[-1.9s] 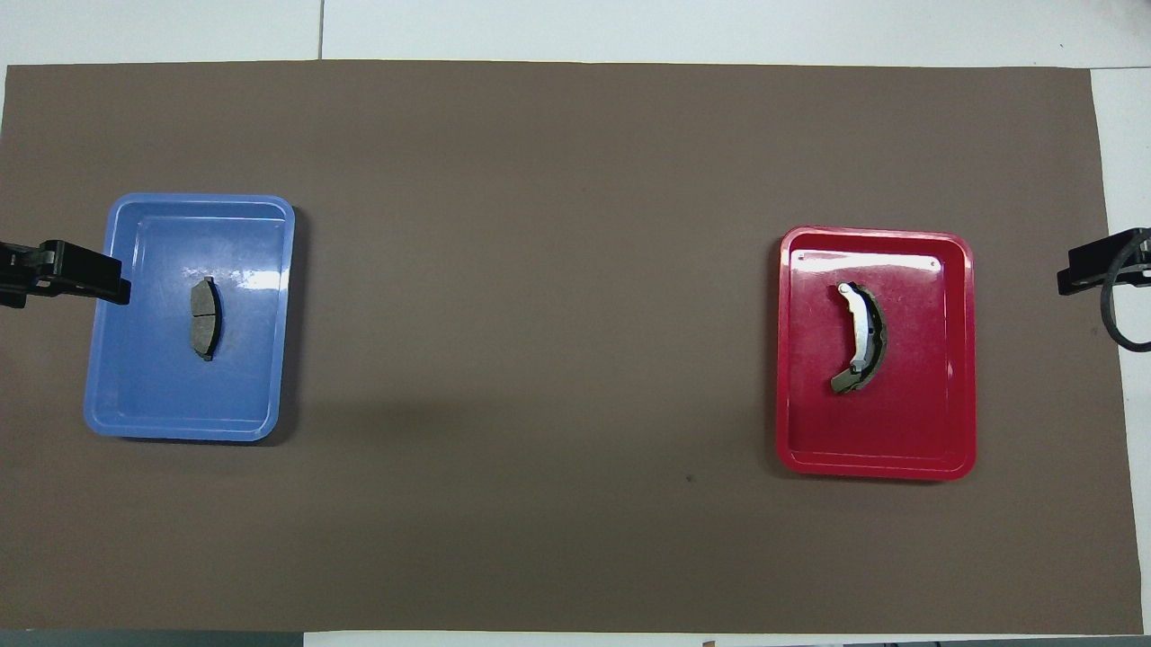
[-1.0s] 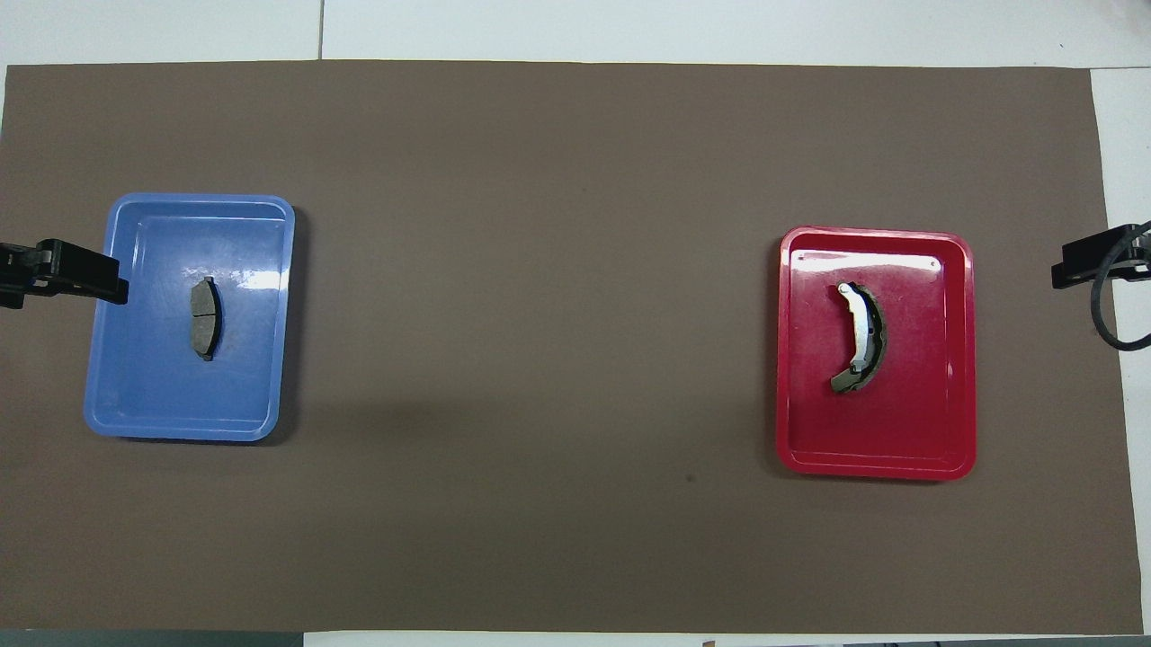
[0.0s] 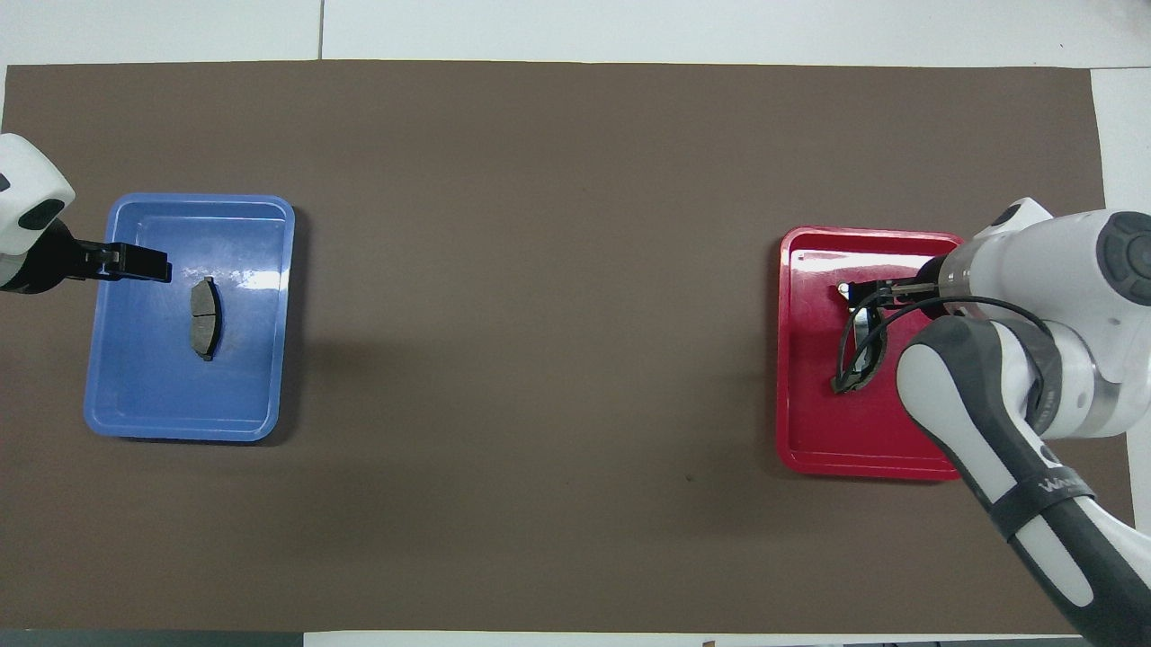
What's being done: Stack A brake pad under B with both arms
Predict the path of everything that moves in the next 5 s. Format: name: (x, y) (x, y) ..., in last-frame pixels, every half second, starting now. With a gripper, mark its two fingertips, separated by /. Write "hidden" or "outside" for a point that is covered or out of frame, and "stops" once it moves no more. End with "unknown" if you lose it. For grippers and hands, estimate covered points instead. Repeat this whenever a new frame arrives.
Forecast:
small grey brake pad: (205, 318) (205, 318) (205, 318) (205, 318) (203, 315) (209, 297) (326, 303) (460, 333) (502, 337) stops
curved dark and silver brake shoe: (861, 336) (861, 336) (861, 336) (866, 334) (881, 313) (877, 294) (866, 292) (855, 291) (843, 291) (823, 290) (726, 294)
robot's left gripper: (155, 267)/(74, 266) (199, 279)/(132, 279) (226, 306)/(166, 306) (220, 317)/(174, 317) (210, 319)/(186, 320) (198, 299)/(173, 298) (329, 297)/(303, 297) (473, 333)/(449, 334) (514, 335)/(488, 336) (521, 314)/(459, 318) (368, 272)/(297, 278)
robot's right gripper: (924, 295)/(857, 297) (896, 320)/(833, 322) (885, 327)/(837, 329) (883, 333)/(856, 335) (903, 305)/(873, 307) (902, 284)/(870, 288) (888, 280)/(856, 286) (881, 280)/(849, 284) (876, 280)/(844, 284) (872, 278)/(840, 282) (755, 285)/(721, 289)

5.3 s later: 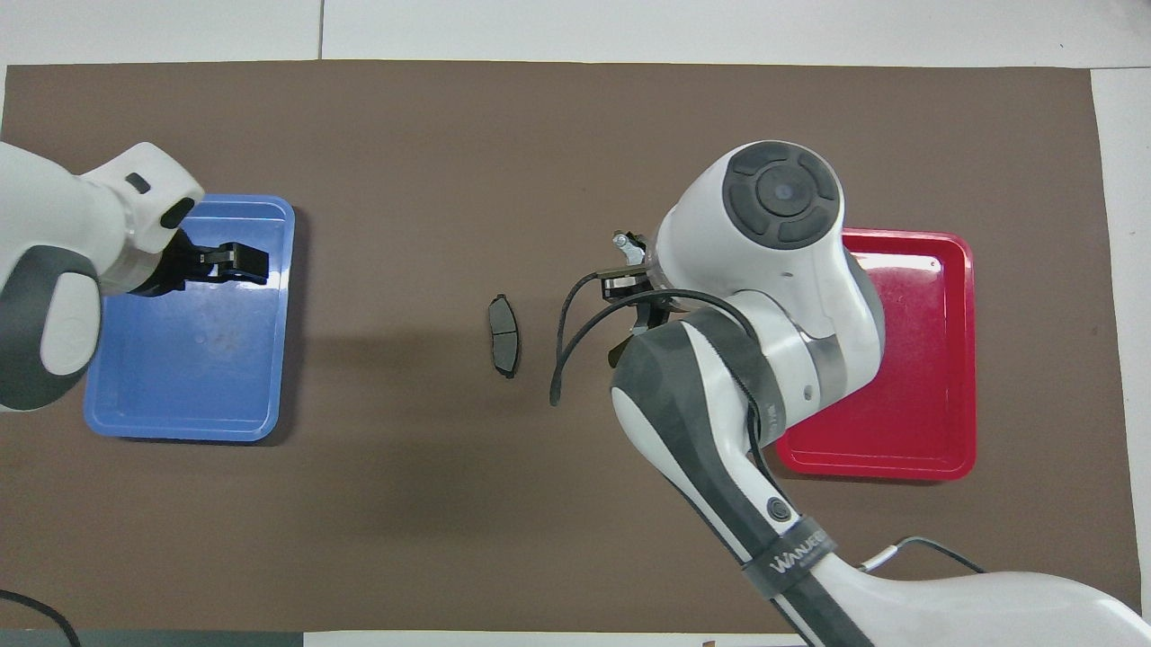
curved dark and silver brake shoe: (640, 298) hidden hidden hidden (516, 336) stops
robot's left gripper: (253, 270)/(177, 277) (103, 285)/(11, 295) (79, 305)/outside (81, 307)/outside (92, 308)/outside (92, 307)/outside stops
robot's right gripper: (668, 292)/(635, 295) (541, 326)/(511, 329) (537, 334)/(508, 339) (539, 326)/(511, 331) (541, 327)/(513, 331) (539, 329)/(511, 334) (545, 325)/(499, 333) (579, 286)/(511, 293) (806, 221)/(725, 220) (1055, 254)/(964, 252) outside/(1117, 309)

